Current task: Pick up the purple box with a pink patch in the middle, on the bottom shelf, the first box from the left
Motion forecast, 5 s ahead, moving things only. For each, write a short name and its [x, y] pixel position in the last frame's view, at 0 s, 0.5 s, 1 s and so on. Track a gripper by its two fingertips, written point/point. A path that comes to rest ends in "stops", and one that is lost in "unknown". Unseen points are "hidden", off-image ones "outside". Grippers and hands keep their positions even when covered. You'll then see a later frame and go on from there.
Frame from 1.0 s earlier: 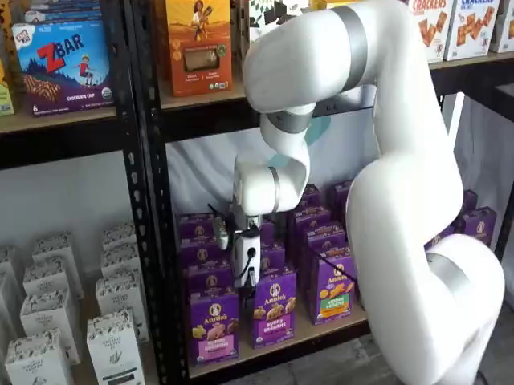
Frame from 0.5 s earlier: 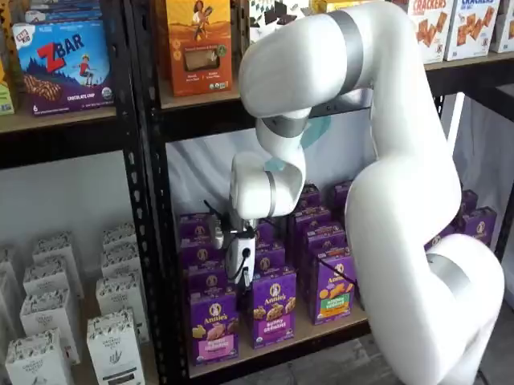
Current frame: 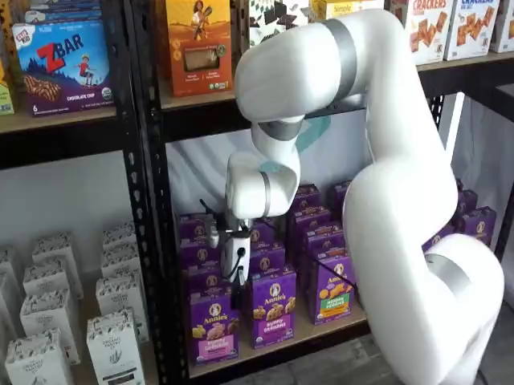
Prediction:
white gripper with black fingers: [237, 309]/[229, 287] [234, 310]/[226, 288] [231, 310]/[223, 289] [230, 312]/[222, 290] [229, 312]/[221, 291] [228, 311]/[220, 291] [228, 305]/[222, 285] [229, 307]/[222, 286] [228, 314]/[221, 293] [226, 320]/[219, 299] [226, 321]/[220, 303]

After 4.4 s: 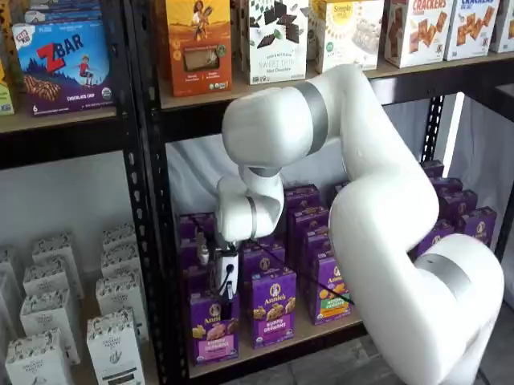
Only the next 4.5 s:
purple box with pink patch: [214, 327] [214, 328] [214, 328] [214, 328] [216, 329] [217, 330] [220, 332] [227, 334] [234, 336] [238, 337]
white gripper with black fingers: [226, 320]/[219, 298] [226, 321]/[220, 302] [226, 322]/[221, 306] [226, 322]/[222, 310] [227, 321]/[223, 309] [227, 320]/[223, 308] [229, 318]/[225, 306] [236, 318]/[231, 306] [242, 317]/[237, 305] [246, 317]/[241, 305]

